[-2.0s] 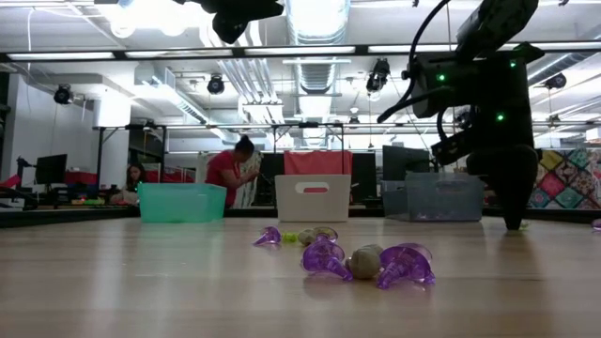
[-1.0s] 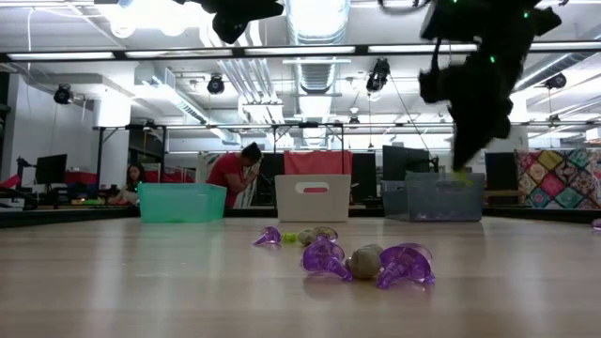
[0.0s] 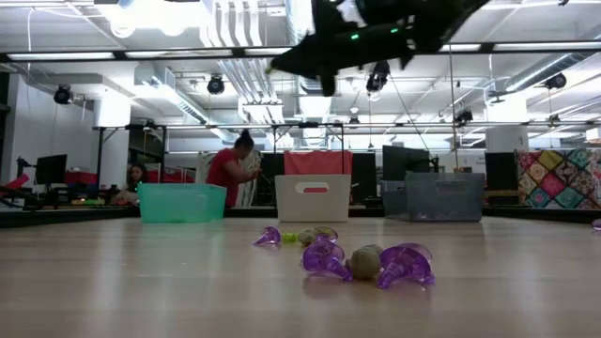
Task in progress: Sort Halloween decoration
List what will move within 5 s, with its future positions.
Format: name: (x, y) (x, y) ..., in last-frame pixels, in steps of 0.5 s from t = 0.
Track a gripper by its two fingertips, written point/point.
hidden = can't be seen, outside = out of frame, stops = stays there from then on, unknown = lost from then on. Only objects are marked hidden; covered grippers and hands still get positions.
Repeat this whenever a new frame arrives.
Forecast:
green plastic spider: (269, 69) (219, 114) (205, 141) hidden hidden hidden hidden hidden hidden hidden hidden
robot's left gripper: outside outside outside outside outside (187, 71)/(188, 60) (91, 145)/(92, 135) outside outside outside outside
robot's right gripper: (272, 63)/(272, 63) (223, 104)/(223, 104) (208, 131)/(208, 131) (204, 138)/(209, 141) (215, 119)/(220, 124) (294, 83)/(295, 89) (334, 55)/(332, 63) (332, 65)/(331, 72) (333, 64)/(331, 71) (331, 63)/(329, 70) (334, 72)/(331, 79)

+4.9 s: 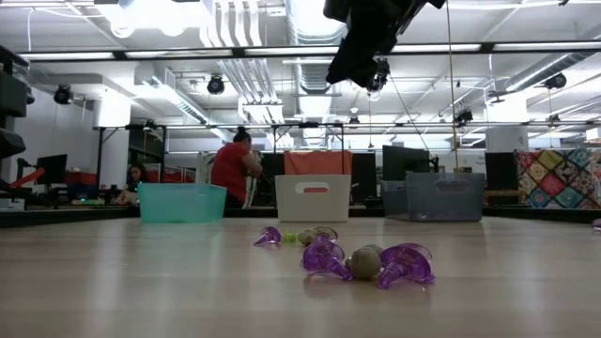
green plastic spider: hidden hidden hidden hidden (88, 134) (129, 146) (173, 161) (191, 176) (193, 188) hidden hidden
robot's left gripper: outside outside outside outside (51, 137)/(51, 137) (143, 145)/(143, 145) (166, 158)/(166, 158) (187, 173)/(187, 173) (187, 183)/(188, 184) (195, 176)/(199, 177) (222, 135)/(225, 133)
robot's right gripper: (333, 71)/(331, 78) (333, 72)/(331, 78) (333, 72)/(331, 79) (333, 72)/(331, 79) (339, 74)/(337, 80) (383, 82)/(379, 90) (420, 74)/(415, 84) (434, 65)/(427, 76) (432, 69)/(426, 79) (432, 69)/(426, 80) (431, 73)/(424, 83)

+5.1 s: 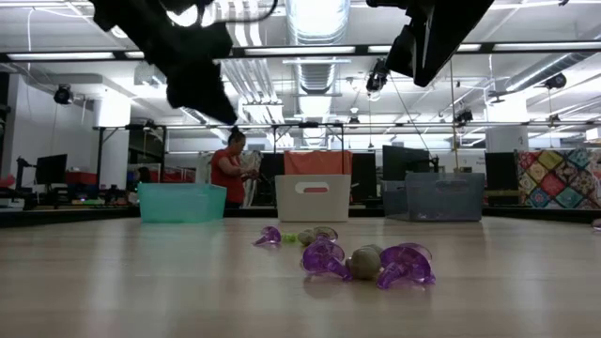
purple translucent spinning top: (269, 237) (269, 237) (269, 237) (270, 237) (270, 237) (272, 236) (275, 236) (276, 229) (275, 211) (283, 187) (321, 136)
green plastic spider: (290, 238) (290, 238) (290, 238) (290, 238) (290, 238) (305, 237) (323, 236) (335, 235) stops
robot's left gripper: (231, 124)/(233, 122) (225, 111)/(220, 108) (246, 159)/(244, 157) (245, 226)/(244, 233) (252, 229)/(256, 235) (257, 240)/(267, 247) (255, 250)/(261, 255) (255, 246)/(256, 246) (259, 215)/(259, 215) (270, 192)/(270, 192) (310, 136)/(310, 136)
robot's right gripper: (431, 71)/(425, 81) (433, 68)/(425, 77) (434, 66)/(426, 76) (471, 46)/(459, 58) (465, 45)/(453, 57) (464, 45)/(452, 57) (461, 44)/(450, 56) (459, 45)/(448, 56) (417, 55)/(407, 64) (353, 89)/(345, 100) (347, 107)/(339, 118)

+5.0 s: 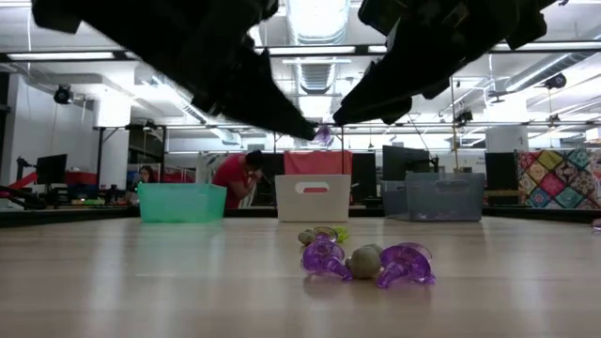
purple translucent spinning top: (321, 136) (332, 122) (332, 124) (333, 126) hidden (411, 155) hidden hidden hidden hidden hidden
robot's left gripper: (310, 136)/(310, 136) (322, 120)/(322, 120) (322, 120)/(322, 120) (318, 124)/(320, 124) (309, 131)/(318, 133) (309, 134)/(318, 135) (311, 137)/(321, 139) (313, 139)/(323, 143) (316, 142)/(325, 148) (333, 159)/(334, 165) (326, 179)/(328, 186)
robot's right gripper: (347, 107)/(339, 118) (339, 114)/(331, 124) (333, 122)/(331, 125) (334, 126)/(333, 127) (363, 136)/(363, 137) (401, 138)/(402, 138) (424, 182)/(425, 182) (419, 185)/(425, 184) (418, 154)/(423, 154) (412, 99)/(417, 102) (411, 86)/(412, 92)

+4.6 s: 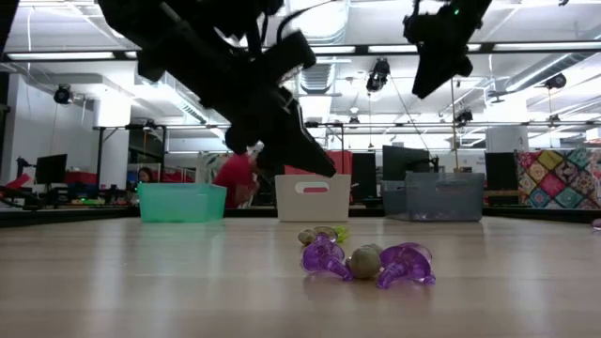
robot's left gripper: (330, 165)/(331, 171) (326, 186)/(328, 194) (329, 219)/(332, 230) (326, 222)/(329, 233) (325, 229)/(326, 233) (324, 230)/(324, 230) (314, 177)/(314, 177) (323, 190)/(323, 190) (332, 211)/(332, 211) (327, 226)/(327, 226) (326, 227)/(326, 227)
robot's right gripper: (414, 93)/(418, 97) (412, 89)/(412, 97) (397, 71)/(394, 82) (394, 74)/(393, 85) (394, 76)/(392, 85) (391, 80)/(390, 89) (377, 160)/(379, 161) (350, 192)/(351, 191) (343, 194)/(344, 194) (339, 195)/(344, 197) (335, 213)/(347, 218)

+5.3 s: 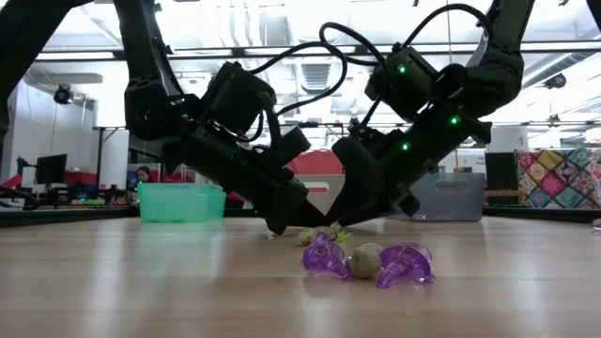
green plastic spider: (335, 227) (321, 184) (308, 140) (294, 97) (294, 97) (295, 100) (296, 102) (298, 104) (268, 122) (215, 149) (192, 164)
robot's left gripper: (326, 228)/(326, 228) (323, 225)/(323, 225) (304, 151)/(304, 151) (283, 89)/(280, 84) (294, 90)/(288, 76) (311, 97)/(307, 88) (308, 94)/(308, 93) (308, 94)/(307, 94) (297, 86)/(297, 86) (220, 145)/(220, 145) (187, 175)/(187, 175)
robot's right gripper: (330, 222)/(339, 225) (334, 220)/(334, 220) (323, 177)/(323, 177) (301, 98)/(301, 98) (301, 98)/(301, 98) (302, 101)/(302, 101) (303, 104)/(303, 104) (302, 99)/(303, 107) (302, 95)/(306, 105) (302, 99)/(307, 109) (301, 101)/(306, 110)

